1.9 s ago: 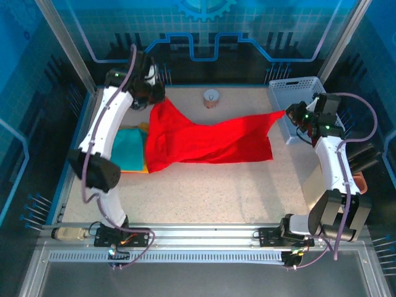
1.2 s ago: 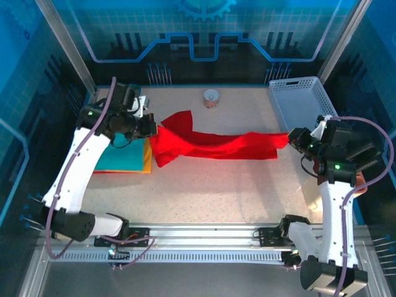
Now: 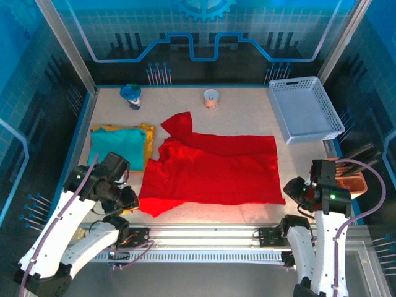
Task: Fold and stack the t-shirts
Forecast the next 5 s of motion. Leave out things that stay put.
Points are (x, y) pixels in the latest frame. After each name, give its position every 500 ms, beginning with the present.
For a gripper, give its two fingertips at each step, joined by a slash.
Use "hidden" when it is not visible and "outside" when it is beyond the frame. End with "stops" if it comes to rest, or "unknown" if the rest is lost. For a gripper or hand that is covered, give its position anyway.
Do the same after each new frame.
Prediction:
red t-shirt: (210, 169) (209, 176) (209, 176) (209, 176) (210, 174) (214, 167) (215, 164) (217, 161) (217, 161) (217, 161) (214, 156)
robot's left gripper: (130, 210)/(136, 207) (149, 162)/(160, 159) (169, 124)/(178, 121) (174, 131)/(181, 130) (175, 131)/(183, 129) (174, 131)/(183, 129) (175, 126)/(181, 123) (175, 110)/(181, 105) (178, 108)/(186, 102) (184, 126)/(193, 123) (180, 117)/(189, 113)
robot's right gripper: (288, 189)/(297, 196) (268, 164)/(284, 174) (252, 141)/(269, 148) (250, 143)/(263, 147) (247, 137)/(260, 141) (247, 117)/(258, 122) (243, 117)/(260, 124) (222, 127)/(241, 129) (217, 130)/(235, 132) (223, 140)/(241, 142) (229, 143)/(248, 145)

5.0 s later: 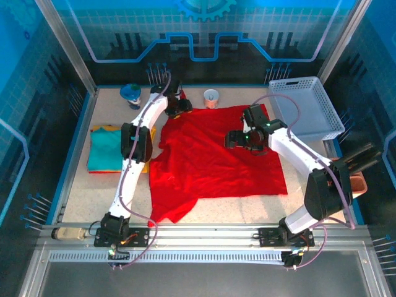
robot's left gripper: (179, 116)/(189, 112) (176, 105)/(190, 100) (167, 137)/(182, 132) (144, 188)/(153, 184) (141, 219)/(151, 215) (145, 223)/(153, 220) (154, 221)/(155, 220) (155, 220)/(155, 220) stops
robot's right gripper: (229, 144)/(248, 146) (237, 150)/(258, 153) (261, 162)/(278, 171) (264, 169)/(280, 179) (264, 169)/(279, 179) (265, 168)/(280, 179) (273, 175)/(284, 184) (274, 179)/(283, 188) (274, 180)/(285, 189) (276, 187)/(284, 193) (278, 187)/(279, 188)

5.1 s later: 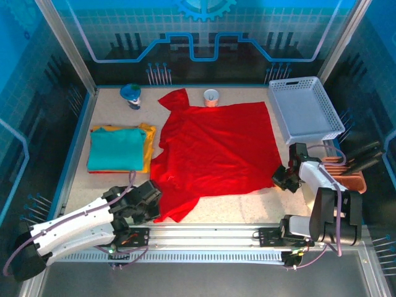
red t-shirt: (214, 153) (213, 153) (213, 153) (211, 141) (205, 114) (208, 133) (213, 169) (221, 178) (221, 170) (221, 168) (222, 173)
robot's left gripper: (156, 216)/(156, 216) (155, 214)/(156, 214) (156, 213)/(156, 213) (158, 176)/(158, 175) (147, 77)/(147, 77) (114, 95)/(115, 95) (120, 83)/(120, 83) (160, 91)/(160, 91) (169, 96)/(169, 96) (164, 107)/(164, 107) (158, 132)/(158, 132)
robot's right gripper: (277, 184)/(277, 185) (269, 175)/(281, 184) (273, 180)/(278, 183) (274, 152)/(275, 152) (293, 90)/(294, 91) (317, 94)/(318, 94) (324, 103)/(324, 103) (277, 124)/(277, 124) (271, 116)/(271, 116) (274, 121)/(274, 121) (278, 134)/(278, 134)

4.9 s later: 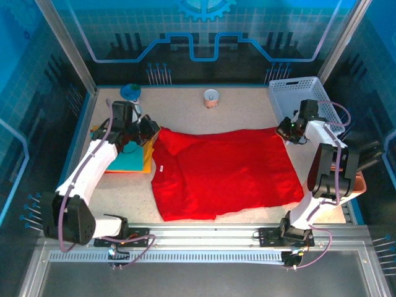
robot's left gripper: (159, 129)/(159, 129) (159, 149)/(159, 149) (154, 167)/(157, 164) (157, 168)/(164, 165) (176, 180)/(184, 181) (167, 174)/(176, 176) (167, 170)/(172, 172) (168, 165)/(168, 165) (166, 145)/(172, 147) (169, 159)/(177, 159) (168, 164)/(176, 161)
robot's right gripper: (278, 133)/(278, 133) (280, 140)/(280, 141) (277, 141)/(283, 146) (262, 138)/(276, 147) (256, 146)/(270, 155) (254, 146)/(268, 155) (253, 146)/(267, 155) (253, 147)/(266, 156) (252, 147)/(265, 156) (252, 148)/(264, 157) (251, 151)/(264, 160)

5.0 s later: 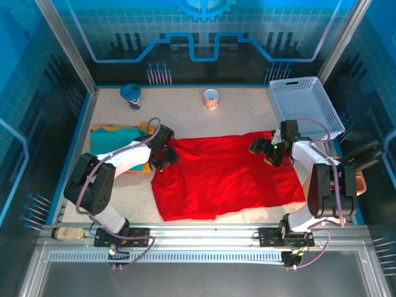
robot's left gripper: (168, 164)/(176, 161) (172, 163)/(176, 160) (174, 162)/(174, 162) (170, 165)/(175, 163) (171, 166)/(175, 163) (172, 163)/(177, 160) (173, 162)/(177, 160) (175, 160)/(176, 160) (175, 161)/(175, 161) (185, 169)/(185, 169) (187, 181)/(192, 180)

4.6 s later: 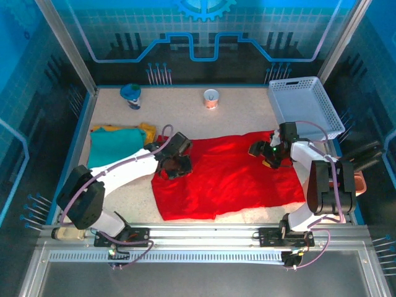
robot's left gripper: (187, 172)/(187, 172) (183, 182)/(191, 181) (156, 177)/(165, 174) (160, 174)/(168, 171) (164, 174)/(164, 174) (161, 187)/(161, 187) (154, 167)/(161, 163) (158, 145)/(166, 142) (156, 139)/(164, 137) (159, 142)/(166, 139) (162, 140)/(162, 140)
robot's right gripper: (250, 153)/(262, 162) (250, 154)/(262, 163) (250, 154)/(262, 163) (250, 155)/(262, 164) (250, 156)/(262, 165) (250, 156)/(262, 165) (253, 143)/(266, 151) (250, 131)/(266, 138) (256, 132)/(270, 139) (260, 131)/(275, 139) (261, 131)/(275, 139)

